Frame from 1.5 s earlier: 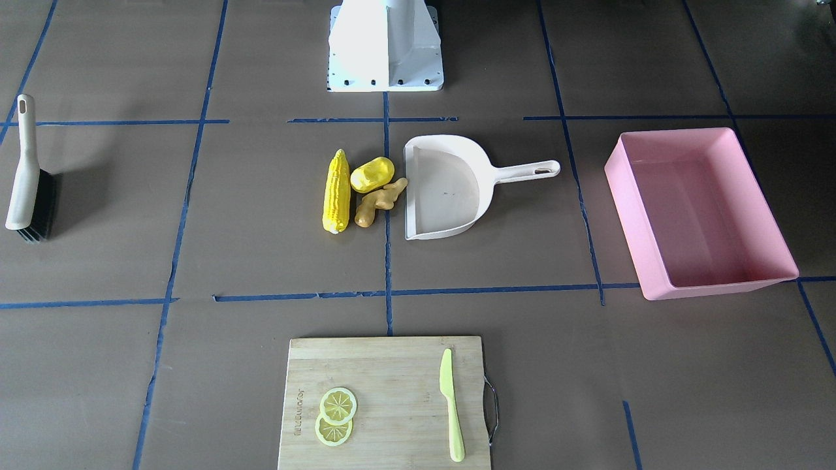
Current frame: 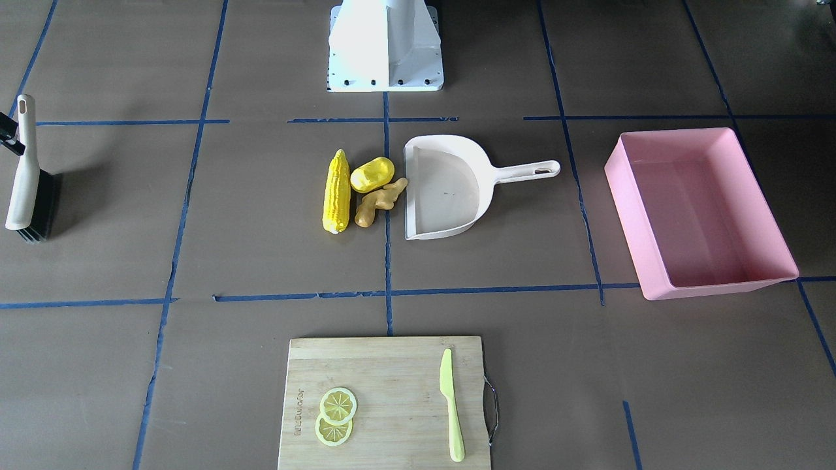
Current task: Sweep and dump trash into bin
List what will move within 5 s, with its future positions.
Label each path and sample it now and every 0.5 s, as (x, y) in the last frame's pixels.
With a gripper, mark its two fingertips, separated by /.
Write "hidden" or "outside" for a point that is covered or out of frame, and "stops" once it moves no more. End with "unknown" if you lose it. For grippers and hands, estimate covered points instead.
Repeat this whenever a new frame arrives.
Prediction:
robot's left gripper: outside outside outside outside outside outside outside outside/(817, 184) (736, 223)/(693, 183) (597, 203)/(575, 159) (523, 189)/(511, 148)
robot's right gripper: (25, 162)/outside (44, 151)/outside (56, 151)/(12, 157) (51, 160)/(32, 162) (47, 163)/(34, 165) stops

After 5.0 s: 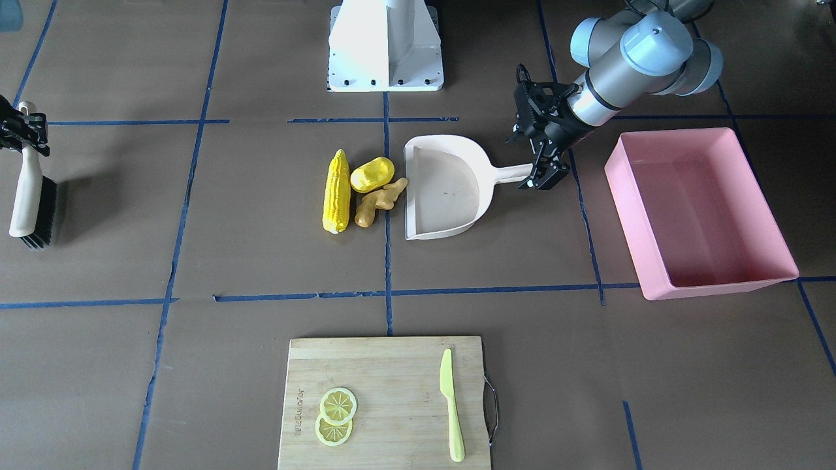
robot's left gripper: (521, 189)/(510, 148) (507, 185)/(499, 146) (505, 191)/(499, 153) (498, 196)/(492, 160) (494, 189)/(491, 171) (504, 198)/(501, 184) (519, 206)/(516, 192) (513, 188)/(510, 174) (501, 184)/(499, 170) (495, 186)/(493, 172) (488, 187)/(485, 173)

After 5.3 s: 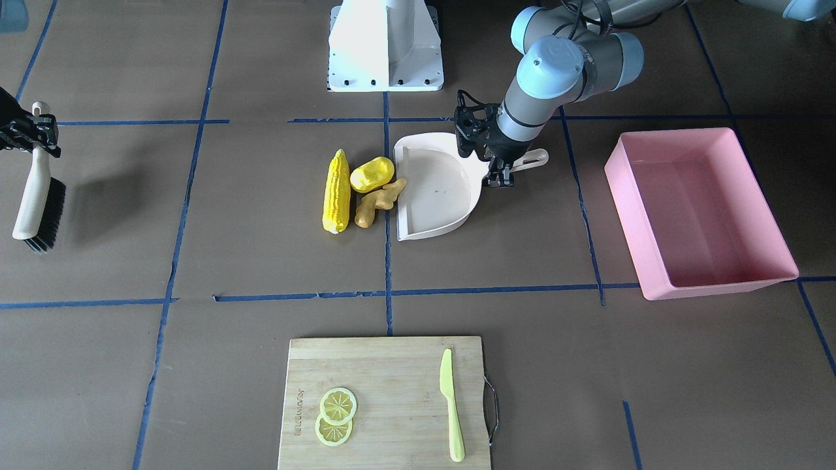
white brush with black bristles: (39, 192) (98, 186) (157, 181) (217, 175) (269, 172) (320, 168) (361, 165) (380, 166) (394, 167) (406, 168) (395, 169)
yellow corn cob: (337, 193) (337, 193) (337, 193) (337, 193) (351, 192) (365, 191) (384, 189) (404, 188) (420, 189) (434, 191) (423, 193)
yellow potato: (372, 174) (372, 174) (372, 174) (372, 174) (384, 172) (396, 171) (412, 175) (427, 173) (441, 165) (453, 157) (443, 165)
tan ginger root: (378, 202) (377, 203) (376, 203) (375, 204) (385, 207) (395, 210) (417, 217) (439, 213) (449, 204) (458, 196) (453, 195)
robot's right gripper: (63, 168)/(50, 170) (103, 166)/(91, 168) (165, 151)/(154, 153) (233, 148)/(222, 150) (299, 146)/(288, 149) (347, 145)/(336, 147) (374, 141)/(363, 144) (393, 142)/(382, 144) (415, 145)/(404, 148) (419, 144)/(408, 147) (412, 146)/(400, 148)

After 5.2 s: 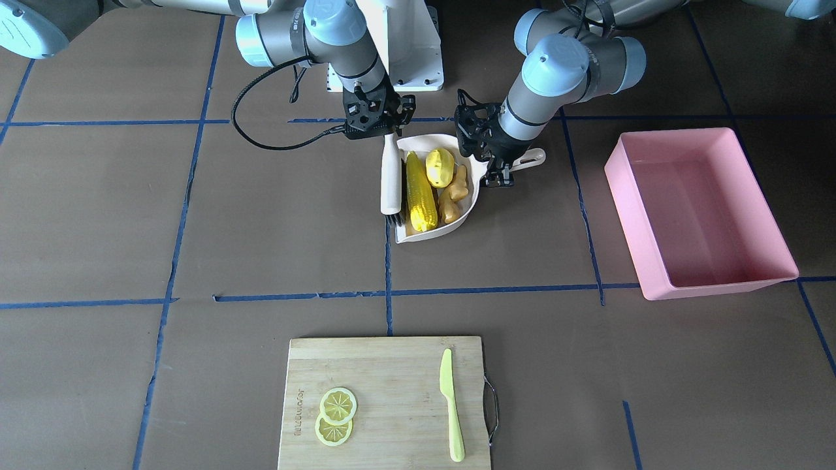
white brush with black bristles: (392, 170) (376, 172) (359, 174) (337, 175) (317, 176) (311, 179) stops
white dustpan: (441, 183) (441, 183) (439, 182) (433, 180) (429, 179) (454, 191) (508, 200) (603, 205) (679, 210) (733, 214) (787, 218)
yellow corn cob: (419, 193) (415, 194) (411, 193) (407, 190) (405, 188) (435, 199) (492, 208) (588, 211) (667, 214) (724, 218) (782, 222)
yellow potato: (440, 167) (438, 169) (434, 170) (429, 165) (426, 161) (452, 171) (505, 176) (594, 176) (669, 179) (725, 185) (782, 190)
tan ginger root: (452, 195) (454, 195) (454, 194) (448, 191) (446, 190) (476, 200) (534, 208) (632, 211) (711, 213) (767, 214) (824, 215)
robot's left gripper: (484, 187)/(481, 173) (484, 187)/(481, 173) (484, 187)/(481, 173) (478, 186)/(474, 172) (472, 182)/(468, 168) (489, 191)/(483, 177) (546, 194)/(538, 179) (642, 188)/(630, 173) (745, 194)/(730, 179) (823, 192)/(805, 179) outside
robot's right gripper: (405, 145)/(394, 147) (387, 145)/(376, 146) (373, 150)/(361, 151) (338, 147)/(326, 148) (323, 151)/(311, 152) (319, 154)/(307, 155) stops

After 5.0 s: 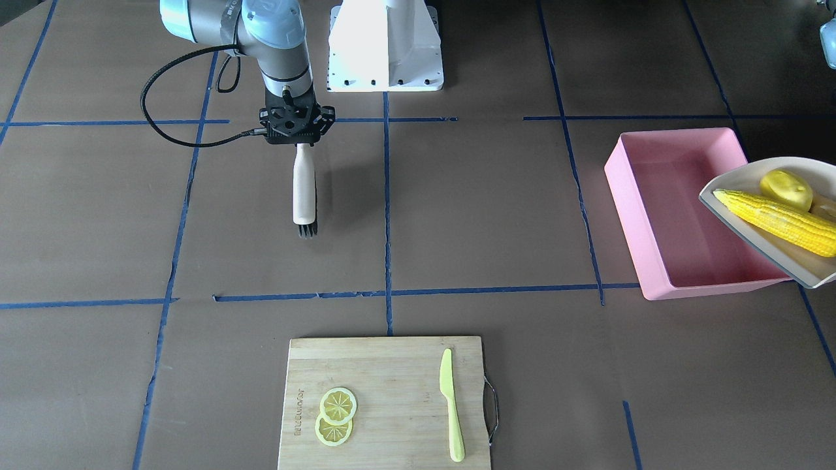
white dustpan: (790, 218) (798, 214) (805, 210) (807, 209) (806, 210) (793, 209) (769, 208) (680, 201) (580, 194) (484, 186) (460, 183)
yellow corn cob: (785, 222) (739, 228) (694, 235) (674, 236) (662, 236) stops
yellow potato: (785, 191) (761, 184) (736, 178) (711, 183) (687, 193) (675, 197) stops
tan ginger root: (827, 215) (799, 207) (771, 198) (736, 217) (700, 244) (683, 257) stops
robot's left gripper: outside outside outside outside outside outside outside/(831, 181) (757, 195)/(745, 178) (599, 189)/(593, 173) (528, 193)/(525, 178) (495, 190)/(492, 176)

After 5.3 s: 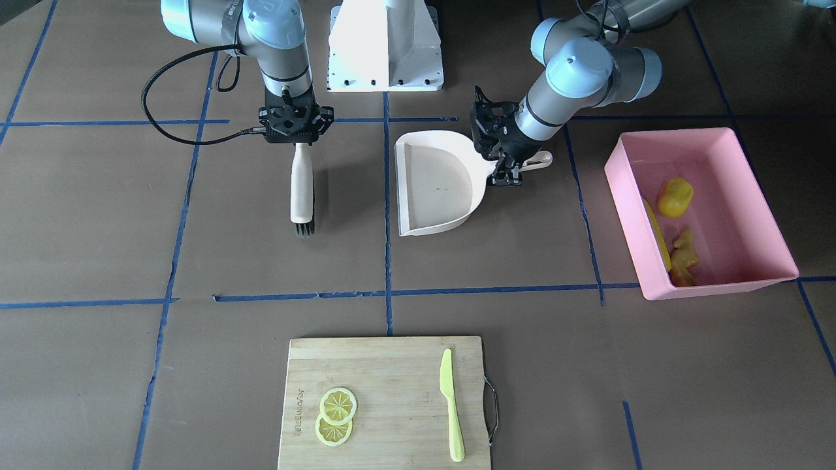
robot's left gripper: (489, 186)/(486, 172) (484, 187)/(482, 171) (489, 198)/(483, 162) (500, 199)/(492, 161) (568, 229)/(547, 189) (688, 248)/(649, 211) (835, 242)/(776, 216) outside outside outside outside

